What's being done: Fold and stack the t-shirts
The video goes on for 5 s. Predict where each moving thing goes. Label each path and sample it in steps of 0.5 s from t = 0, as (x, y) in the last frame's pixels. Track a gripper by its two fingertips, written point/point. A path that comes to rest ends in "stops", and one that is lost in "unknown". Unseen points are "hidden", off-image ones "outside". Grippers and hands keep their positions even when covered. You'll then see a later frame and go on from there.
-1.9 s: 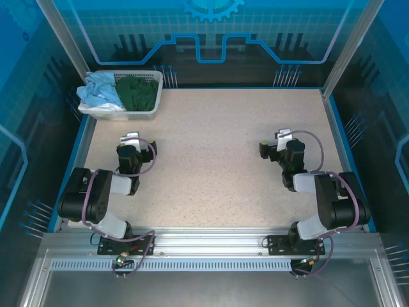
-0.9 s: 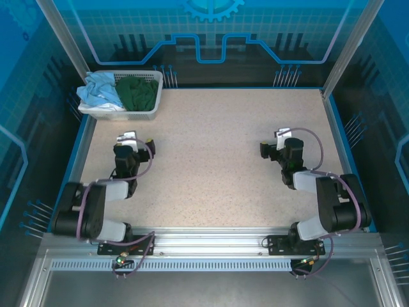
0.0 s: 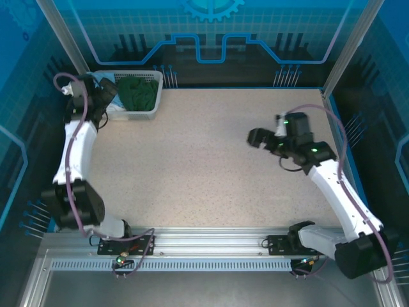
light blue t-shirt: (100, 90) (100, 90) (100, 90) (102, 88) (109, 77) (151, 81) (203, 124) (199, 145) stops
robot's left gripper: (94, 107)/(108, 87) (99, 96)/(111, 81) (103, 101)/(109, 94) (107, 90)/(107, 90) (94, 56)/(94, 55) (150, 28)/(151, 28) (182, 95)/(203, 85) (163, 158)/(182, 145) (172, 171)/(189, 159) (164, 161)/(184, 148) (155, 183)/(177, 173)
robot's right gripper: (251, 137)/(271, 144) (217, 177)/(237, 172) (219, 177)/(239, 173) (217, 176)/(234, 172) (216, 174)/(231, 169) (224, 164)/(241, 160) (252, 154)/(273, 158) (231, 167)/(249, 171) (209, 172)/(219, 174) (213, 170)/(224, 173) (213, 173)/(228, 176)

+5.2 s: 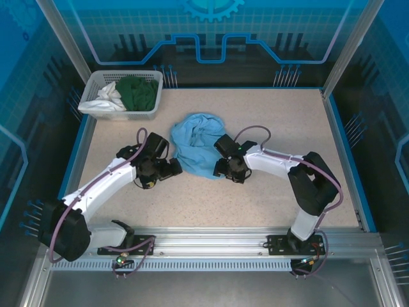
light blue t-shirt: (199, 145) (199, 143) (198, 138) (202, 136) (203, 136) (205, 136) (201, 136) (192, 142) (193, 138) (205, 113) (217, 88)
robot's left gripper: (155, 182)/(176, 173) (154, 183)/(175, 174) (178, 158)/(195, 146) (198, 150)/(205, 130) (196, 149)/(198, 126) (215, 136)/(216, 134) (171, 126)/(171, 125) (160, 135)/(160, 134) (159, 133)/(160, 133) (155, 69)/(154, 68) (180, 13)/(180, 12)
robot's right gripper: (219, 175)/(234, 179) (224, 173)/(226, 173) (205, 139)/(205, 139) (207, 126)/(207, 126) (213, 135)/(214, 135) (215, 138)/(215, 138) (239, 132)/(254, 142) (222, 129)/(235, 134) (225, 136)/(225, 136) (262, 95)/(262, 95) (277, 91)/(277, 91)

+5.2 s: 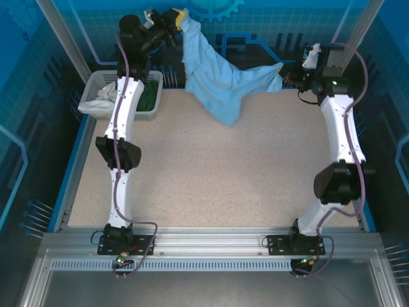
light blue t-shirt: (222, 77) (231, 153) (231, 157) (230, 157) (228, 157) (215, 158) (212, 162) (215, 168) (217, 173) stops
robot's left gripper: (184, 14)/(184, 13) (164, 176)/(175, 163) (171, 165)/(186, 156) (202, 137)/(212, 133) (204, 140)/(211, 137) (190, 137)/(196, 134) (181, 134)/(186, 130) (175, 134)/(183, 129) (183, 136)/(202, 131) (205, 127)/(225, 125) (210, 133)/(217, 133)
robot's right gripper: (279, 72)/(279, 72) (271, 171)/(284, 183) (262, 131)/(275, 138) (225, 123)/(234, 125) (231, 130)/(232, 130) (238, 127)/(238, 127) (274, 174)/(275, 174) (280, 209)/(286, 217) (278, 172)/(294, 182) (274, 152)/(289, 160) (269, 151)/(271, 152)

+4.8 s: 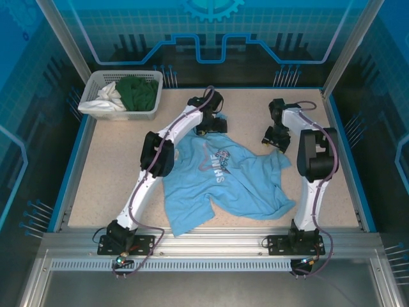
light blue t-shirt: (217, 173) (215, 171) (213, 155) (213, 152) (212, 143) (209, 132) stops
robot's left gripper: (205, 134)/(221, 133) (209, 129)/(210, 129) (191, 101)/(195, 99) (175, 134)/(191, 128) (187, 147)/(201, 143) (184, 128)/(200, 120) (166, 159)/(182, 150) (148, 168)/(159, 158) (152, 168)/(153, 168) (152, 166)/(153, 166) (151, 162)/(151, 161)
robot's right gripper: (268, 146)/(279, 151) (265, 138)/(265, 138) (269, 118)/(281, 126) (275, 138)/(288, 148) (274, 163)/(279, 167) (270, 131)/(272, 133) (265, 148)/(276, 156) (258, 150)/(268, 155) (263, 161)/(264, 162) (262, 192)/(271, 196) (270, 167)/(279, 176)

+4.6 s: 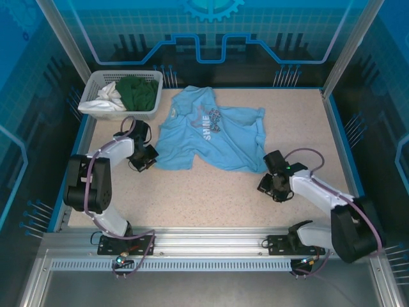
robot's left gripper: (152, 165)/(152, 165) (150, 162)/(150, 162) (150, 167)/(150, 167) (146, 163)/(146, 163) (143, 173)/(144, 173) (144, 173)/(144, 173) (145, 174)/(145, 174) (145, 174)/(145, 174) (146, 175)/(146, 174) (146, 174)/(146, 174) (147, 166)/(147, 165)
robot's right gripper: (263, 190)/(273, 196) (268, 165)/(277, 173) (268, 166)/(271, 168) (267, 174)/(268, 175) (279, 176)/(289, 186) (269, 171)/(277, 179) (265, 175)/(272, 185) (267, 172)/(273, 182) (268, 173)/(273, 182) (270, 177)/(270, 179) (271, 171)/(271, 171)

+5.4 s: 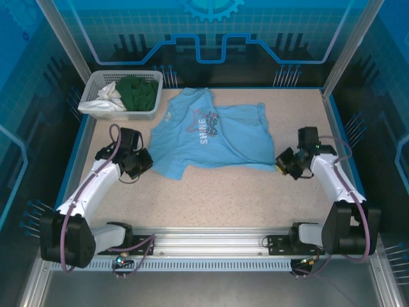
light blue t-shirt: (210, 134) (216, 135) (233, 91) (213, 141) (225, 157) (236, 173) (232, 170) (222, 157) stops
robot's left gripper: (148, 166)/(149, 166) (164, 144)/(165, 144) (180, 79)/(180, 78) (173, 175)/(174, 175) (152, 154)/(165, 151) (188, 140)/(202, 137) (195, 143)/(208, 141) (167, 126)/(183, 121) (175, 159)/(190, 154) (163, 174)/(179, 169) (163, 170)/(179, 166)
robot's right gripper: (277, 167)/(277, 167) (287, 157)/(287, 158) (317, 61)/(317, 61) (295, 179)/(295, 179) (300, 176)/(309, 187) (284, 148)/(295, 155) (264, 144)/(274, 150) (250, 116)/(262, 125) (267, 114)/(277, 122) (257, 119)/(263, 123) (253, 120)/(254, 120)

